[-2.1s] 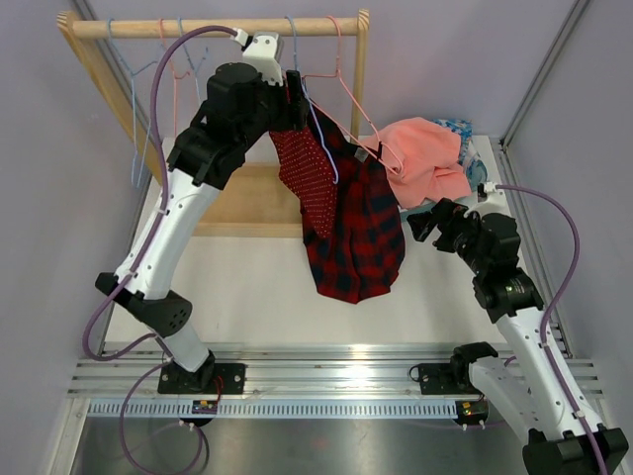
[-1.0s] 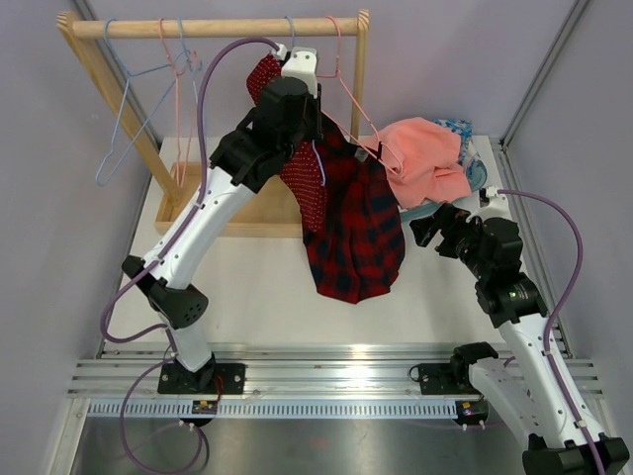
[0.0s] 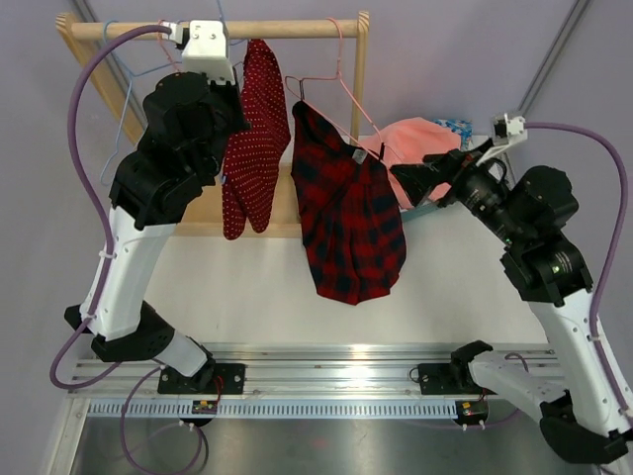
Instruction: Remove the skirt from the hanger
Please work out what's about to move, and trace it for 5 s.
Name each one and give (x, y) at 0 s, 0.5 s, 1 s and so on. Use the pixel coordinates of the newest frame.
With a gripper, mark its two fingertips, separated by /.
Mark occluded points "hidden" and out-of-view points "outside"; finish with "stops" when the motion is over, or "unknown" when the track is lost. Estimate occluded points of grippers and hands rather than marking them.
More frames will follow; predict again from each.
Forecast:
red polka-dot skirt: (253, 141) (256, 164) (238, 170) (230, 167) (230, 162) (228, 162) (229, 179) (276, 276) (382, 263) (469, 193) (423, 168)
blue wire hanger: (228, 89) (239, 105) (220, 112) (208, 107) (205, 100) (202, 99) (201, 102) (203, 106) (208, 139) (214, 177) (216, 186)
robot's left gripper: (233, 88)/(234, 88) (241, 115)/(242, 115) (218, 127)/(219, 127) (208, 123)/(209, 123) (203, 113)/(204, 113) (203, 114)/(204, 114) (198, 117)/(200, 118) (185, 108)/(186, 108) (198, 154)/(199, 154) (215, 184)/(216, 184) (213, 195)/(214, 195)
robot's right gripper: (392, 166)/(422, 156) (242, 238)/(273, 211) (222, 231)/(254, 205) (223, 252)/(254, 227) (230, 257)/(261, 233) (226, 244)/(253, 224) (251, 262)/(251, 262) (290, 307)/(290, 307) (423, 182)/(423, 182) (481, 98)/(481, 98) (492, 63)/(492, 63)

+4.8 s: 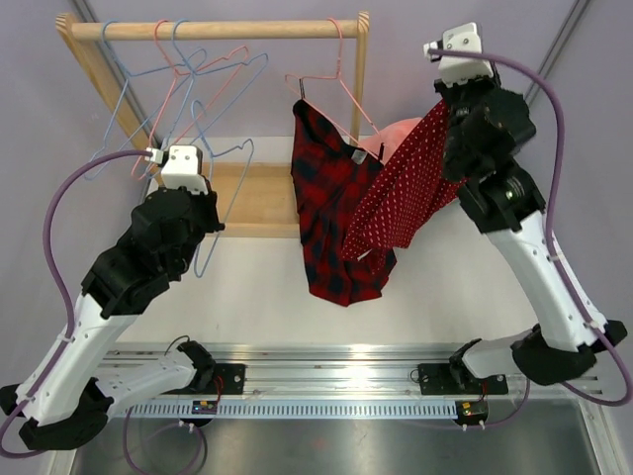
red polka-dot skirt: (410, 183) (449, 138) (424, 148) (420, 164) (423, 174) stops
red and navy plaid skirt: (343, 210) (344, 209) (344, 209) (344, 209) (345, 206) (345, 206) (345, 206) (345, 206) (345, 206) (335, 211) (325, 209)
blue wire hanger: (216, 185) (216, 189) (223, 162) (234, 117) (252, 85) stops
pink wire hanger: (344, 103) (343, 103) (342, 103) (342, 103) (343, 97) (343, 97) (343, 97) (343, 97) (343, 97) (343, 97) (333, 96)
robot's left gripper: (214, 193)/(215, 193) (213, 199)/(214, 199) (223, 177)/(224, 177) (236, 117)/(237, 117) (248, 93)/(250, 93) (243, 108)/(270, 113) (315, 101)/(347, 110) (332, 96)/(365, 102) (350, 98)/(371, 99) (359, 109)/(360, 109) (333, 109)/(333, 109)
robot's right gripper: (491, 67)/(491, 67) (500, 7)/(500, 7) (408, 82)/(438, 89) (401, 192)/(428, 200) (409, 226)/(435, 228) (407, 230)/(433, 232) (410, 234)/(436, 236) (410, 235)/(437, 237) (409, 235)/(435, 237) (411, 238)/(438, 238) (406, 234)/(432, 233)

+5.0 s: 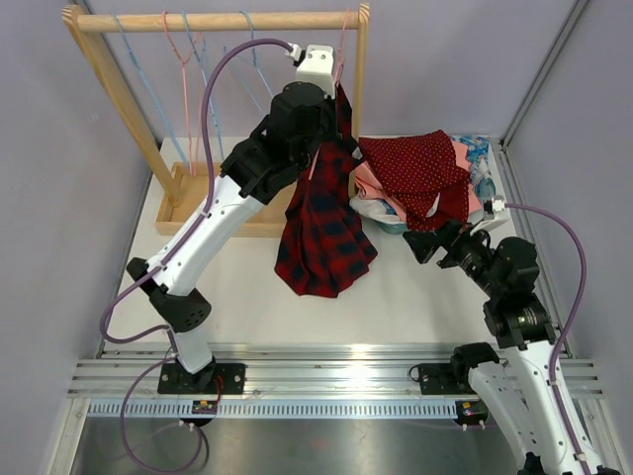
red and navy plaid skirt: (324, 208) (311, 206) (302, 210) (299, 215) (294, 244) (293, 258) (297, 261) (320, 264) (367, 219) (423, 151) (439, 182)
pink wire hanger: (331, 96) (306, 87) (305, 89) (296, 98) (299, 114) (297, 128) (298, 182) (274, 211) (261, 240) (266, 269) (272, 241)
robot's left gripper: (331, 108)/(331, 108) (303, 91)/(304, 91) (302, 98)/(303, 98) (293, 108)/(294, 108) (303, 123)/(304, 123) (294, 116)/(295, 116) (288, 149)/(289, 149) (261, 237)/(262, 237) (261, 231)/(262, 231) (254, 273)/(254, 273) (267, 247)/(268, 247)
robot's right gripper: (405, 232)/(431, 231) (335, 176)/(364, 163) (274, 217)/(303, 198) (278, 210)/(278, 210) (261, 246)/(261, 246) (274, 282)/(274, 282) (297, 270)/(297, 270) (349, 200)/(349, 200) (382, 211)/(382, 211) (454, 27)/(454, 27) (428, 109)/(428, 109)

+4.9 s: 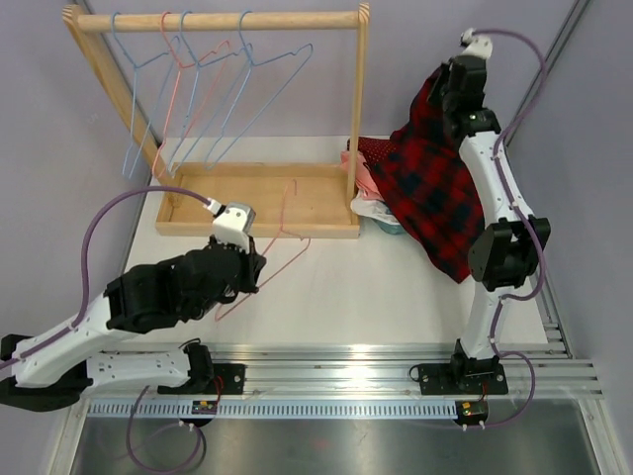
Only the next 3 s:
red and navy plaid skirt: (439, 180) (438, 197) stops
pink wire hanger: (271, 257) (281, 131) (296, 86) (310, 86) stops
robot's left gripper: (264, 259)/(264, 259) (276, 133)/(277, 133) (298, 89)/(299, 89) (269, 132)/(306, 135) (193, 234)/(233, 236) (191, 238)/(231, 239) (188, 239)/(229, 238)
robot's right gripper: (437, 85)/(437, 85) (399, 176)/(427, 186) (398, 213)/(425, 218) (399, 222)/(426, 227) (433, 231)/(463, 231) (436, 240)/(466, 242) (437, 241)/(468, 243)

